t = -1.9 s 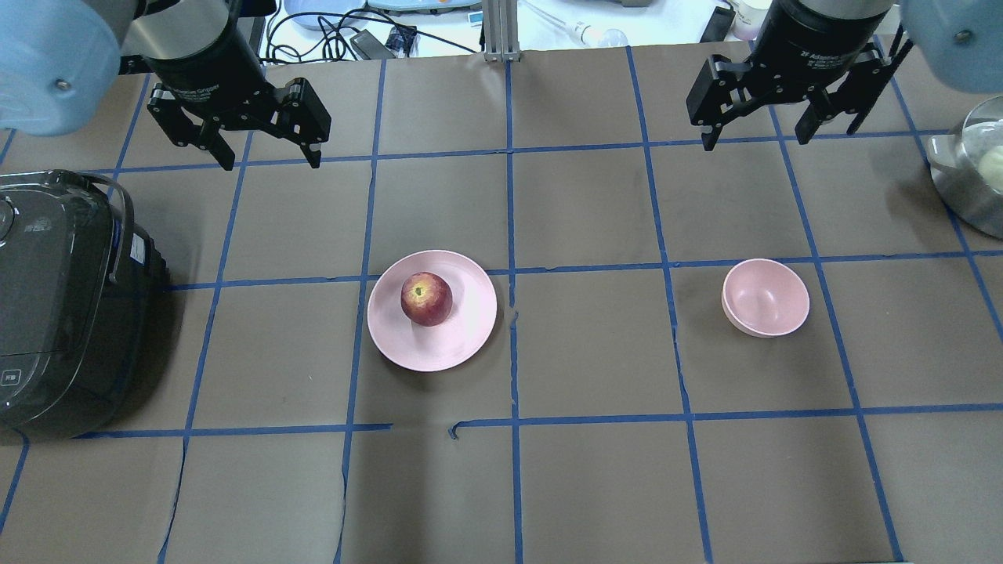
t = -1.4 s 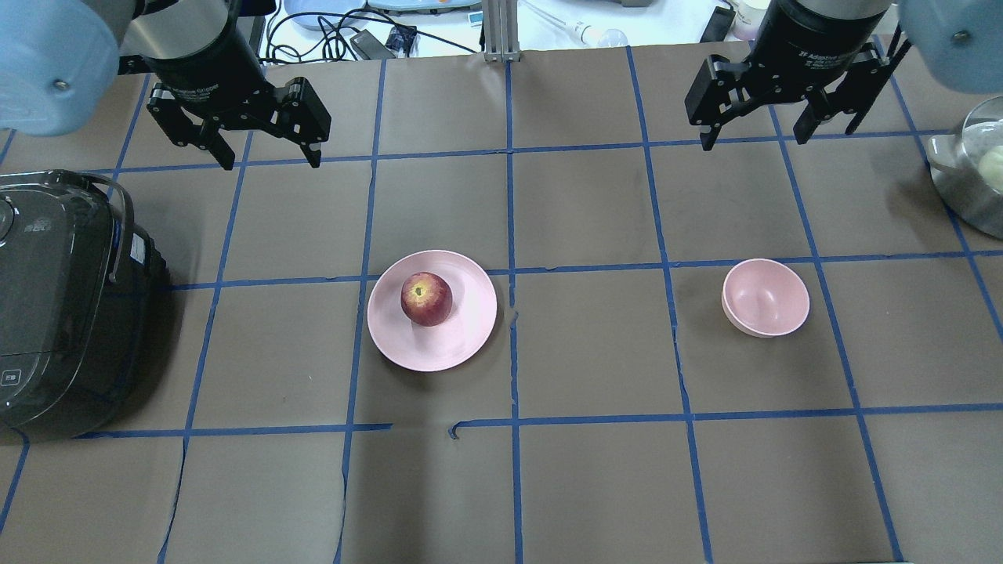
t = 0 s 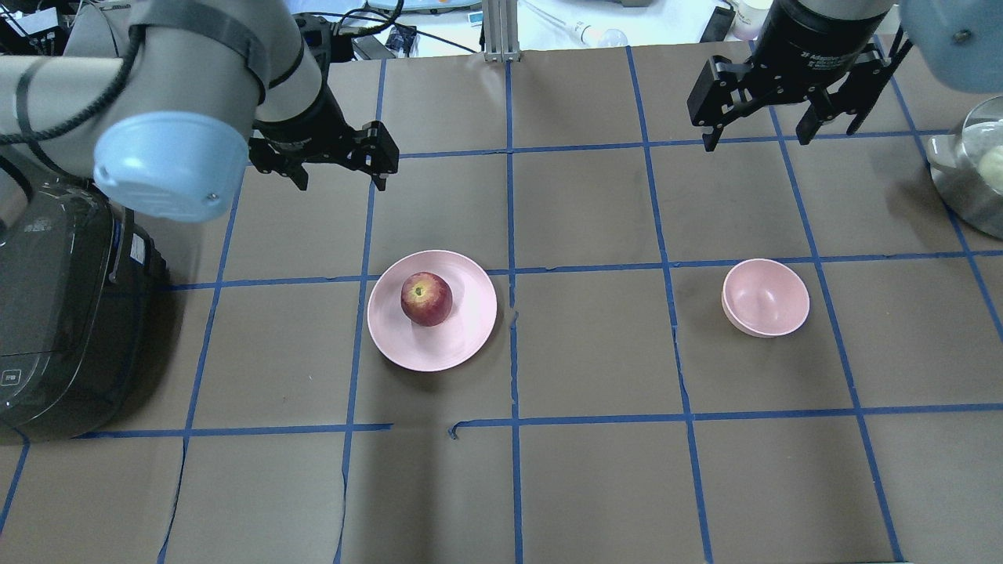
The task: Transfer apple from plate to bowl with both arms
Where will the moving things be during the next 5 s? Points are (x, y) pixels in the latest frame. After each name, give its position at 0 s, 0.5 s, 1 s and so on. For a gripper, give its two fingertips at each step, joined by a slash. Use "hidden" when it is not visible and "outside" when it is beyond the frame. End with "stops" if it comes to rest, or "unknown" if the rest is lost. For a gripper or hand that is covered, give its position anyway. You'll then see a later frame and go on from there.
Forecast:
red apple: (426, 298) (426, 298) (426, 298) (426, 298) (426, 298) (428, 300) (429, 303) (429, 294) (428, 270) (470, 235) (549, 206)
small pink bowl: (765, 298) (765, 298) (765, 298) (765, 298) (756, 296) (702, 285) (648, 274) (613, 269) (604, 272) stops
robot's left gripper: (307, 184)/(379, 184) (349, 253)/(413, 254) (368, 276)/(428, 276) (387, 281)/(444, 281) (406, 289)/(461, 289) (404, 280)/(456, 281) (411, 286)/(450, 286) (415, 281)/(455, 280) (405, 257)/(447, 253) (446, 226)/(486, 208) (525, 203)/(562, 175)
robot's right gripper: (711, 142)/(798, 137) (729, 169)/(811, 160) (729, 249)/(795, 242) (715, 303)/(771, 296) (730, 315)/(746, 313) (713, 297)/(716, 296) (612, 271)/(615, 270) (572, 282)/(587, 277) (579, 251)/(631, 239) (680, 156)/(751, 153) (749, 136)/(837, 133)

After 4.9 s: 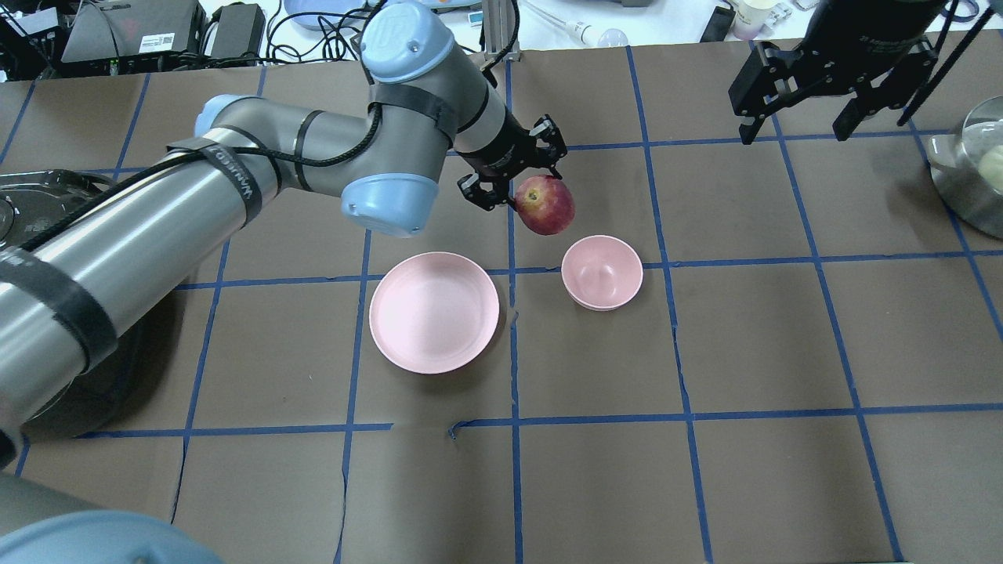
red apple: (544, 205) (581, 211) (589, 232) (594, 254) (600, 276) stops
robot's left gripper: (514, 204)/(551, 177) (563, 223)/(599, 197) (565, 258)/(599, 233) (562, 263)/(600, 237) (556, 250)/(605, 216) (500, 203)/(556, 175) (370, 169)/(436, 157) (257, 165)/(333, 156) (235, 157)/(315, 148) (244, 138)/(323, 129) (248, 140)/(326, 131)

